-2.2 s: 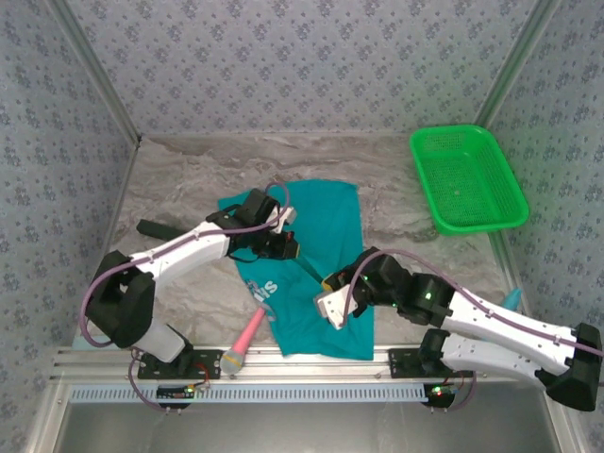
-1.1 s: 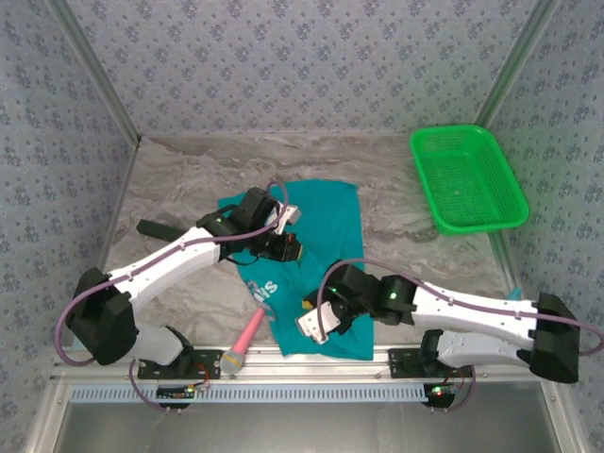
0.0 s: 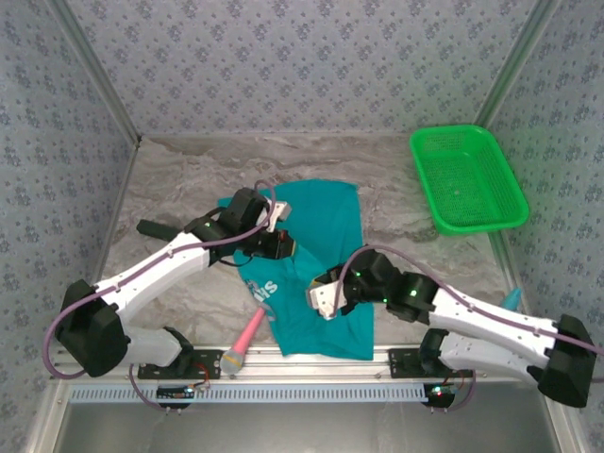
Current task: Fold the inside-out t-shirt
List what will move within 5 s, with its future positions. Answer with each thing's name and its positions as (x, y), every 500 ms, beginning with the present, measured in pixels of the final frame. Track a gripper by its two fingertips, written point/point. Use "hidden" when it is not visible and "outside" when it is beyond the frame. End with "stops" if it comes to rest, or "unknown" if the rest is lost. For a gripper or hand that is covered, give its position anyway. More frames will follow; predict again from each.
robot's left gripper: (293, 249)/(293, 249) (280, 239)/(281, 239) (265, 245)/(265, 245) (240, 264)/(241, 264) (216, 285)/(234, 275) (230, 292)/(244, 281) (237, 292)/(247, 285) (259, 279)/(260, 278) (265, 268)/(265, 268) (263, 270)/(263, 270) (258, 274)/(259, 274)
robot's right gripper: (312, 288)/(312, 287) (300, 298)/(300, 297) (283, 308)/(282, 308) (251, 324)/(251, 323) (244, 335)/(243, 333) (257, 303)/(250, 282) (285, 225)/(309, 192) (288, 219)/(312, 195) (290, 192)/(312, 189) (277, 206)/(292, 204) (290, 206)/(290, 206)

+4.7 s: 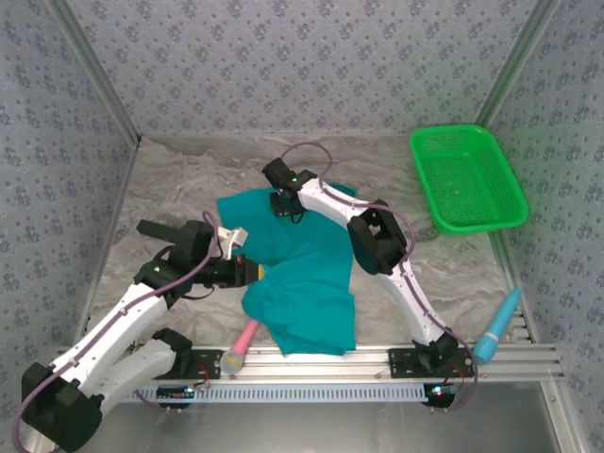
teal t-shirt: (296, 262) (295, 261) (295, 232) (307, 196) (299, 233) (284, 246) (280, 245) (279, 244) (282, 246) (284, 247) (287, 239)
robot's left gripper: (263, 274)/(263, 274) (255, 257)/(256, 257) (249, 195)/(249, 195) (234, 160)/(234, 160) (245, 141)/(245, 141) (252, 171)/(252, 171) (241, 173)/(241, 173) (238, 175)/(239, 176) stops
robot's right gripper: (282, 209)/(289, 209) (296, 197)/(297, 197) (369, 140)/(370, 141) (457, 135)/(457, 135) (430, 117)/(431, 117) (329, 202)/(344, 195) (255, 277)/(266, 259) (259, 280)/(271, 266) (271, 290)/(282, 278) (283, 296)/(295, 286) (302, 269)/(302, 269)

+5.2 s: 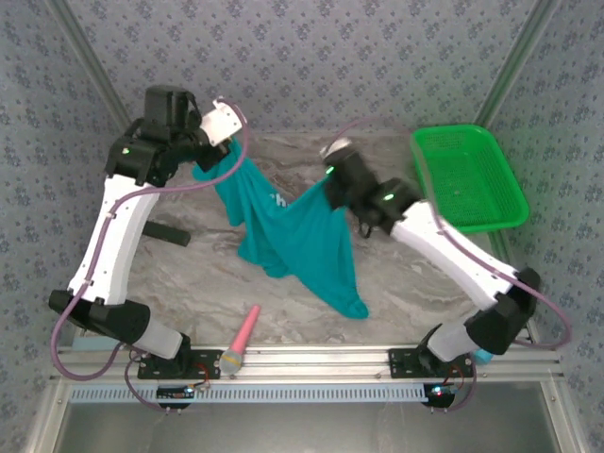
teal t-shirt: (290, 230) (302, 196) (309, 209) (305, 170) (311, 193) (320, 236) (318, 241) (318, 240) (314, 235) (311, 230) (312, 228)
robot's left gripper: (226, 136)/(226, 137) (215, 139)/(215, 139) (232, 101)/(233, 102) (221, 125)/(221, 125) (213, 120)/(214, 121) (249, 136)/(249, 137) (224, 126)/(249, 141) (230, 197)/(250, 193) (231, 191)/(240, 193) (227, 173)/(243, 180) (227, 207)/(232, 206)
robot's right gripper: (338, 182)/(338, 182) (410, 137)/(411, 137) (405, 110)/(406, 110) (402, 128)/(403, 127) (419, 137)/(420, 137) (396, 138)/(396, 138) (369, 156)/(385, 156) (346, 211)/(362, 210) (345, 231)/(361, 231) (343, 234)/(359, 233) (314, 262)/(329, 258)

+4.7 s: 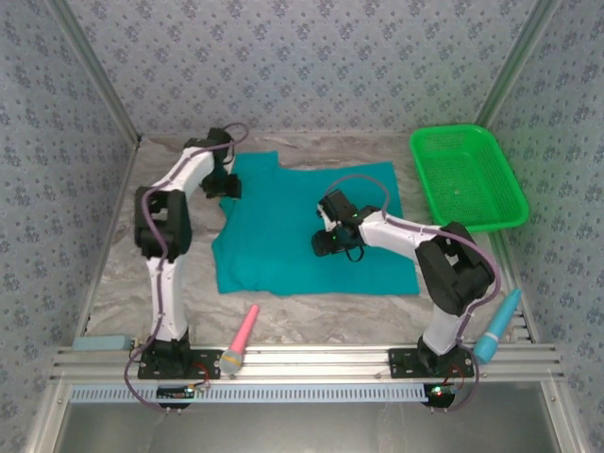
robot's left gripper: (221, 198)/(235, 198) (223, 204)/(225, 204) (212, 204)/(221, 201) (227, 245)/(238, 240) (235, 269)/(236, 268) (232, 251)/(242, 249) (235, 254)/(242, 251) (229, 250)/(230, 250) (224, 245)/(224, 245) (214, 241)/(217, 240) (226, 237)/(229, 236)
robot's right gripper: (319, 248)/(335, 244) (323, 270)/(338, 266) (332, 270)/(350, 265) (272, 294)/(282, 274) (269, 283)/(270, 283) (284, 247)/(294, 241) (275, 274)/(282, 259) (269, 271)/(273, 259) (271, 265)/(272, 265) (260, 301)/(262, 287) (303, 253)/(316, 243)

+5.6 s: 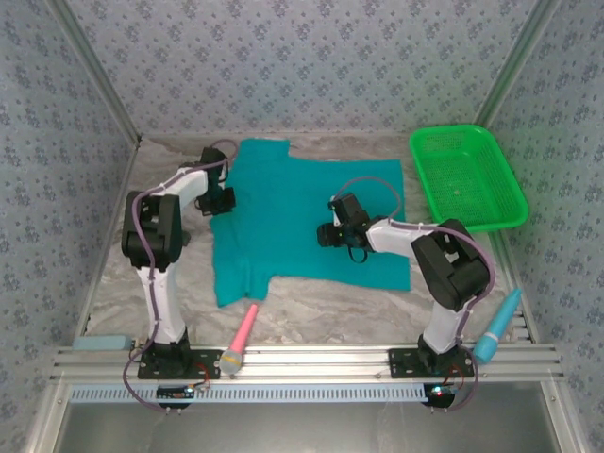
teal t-shirt: (302, 220) (296, 218) (296, 218) (296, 218) (296, 219) (296, 230) (293, 241) (290, 250) (287, 256) (286, 255) (296, 256)
robot's left gripper: (224, 213)/(225, 212) (209, 199)/(220, 196) (193, 276)/(221, 256) (207, 291)/(223, 275) (205, 305)/(220, 289) (210, 297)/(210, 296) (182, 310)/(182, 309) (196, 273)/(196, 272) (187, 253)/(213, 232) (200, 300)/(211, 293) (191, 302)/(209, 294)
robot's right gripper: (322, 236)/(338, 234) (358, 223)/(380, 223) (355, 258)/(372, 240) (366, 279)/(375, 257) (379, 292)/(382, 270) (383, 288)/(383, 287) (388, 318)/(388, 317) (383, 297)/(383, 297) (374, 260)/(382, 244) (343, 299)/(342, 291) (353, 299)/(353, 296)

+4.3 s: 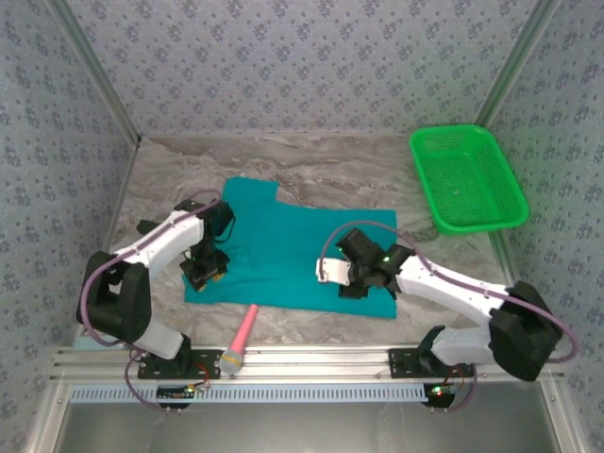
teal t-shirt: (287, 256) (285, 255) (319, 260) (319, 260) (319, 260) (301, 256) stops
robot's left gripper: (202, 288)/(213, 280) (195, 300)/(207, 294) (194, 281)/(219, 269) (233, 198)/(257, 190) (251, 227)/(265, 222) (216, 238)/(237, 230) (222, 186)/(243, 180) (227, 189)/(246, 185) (236, 192)/(243, 190) (239, 193)/(239, 193) (237, 182)/(238, 182)
robot's right gripper: (341, 289)/(342, 274) (349, 298)/(348, 295) (378, 304)/(378, 293) (390, 209)/(414, 202) (384, 226)/(402, 228) (382, 222)/(402, 224) (379, 200)/(397, 198) (383, 212)/(401, 210) (382, 213)/(400, 210) (385, 209)/(402, 204) (387, 206)/(389, 205)

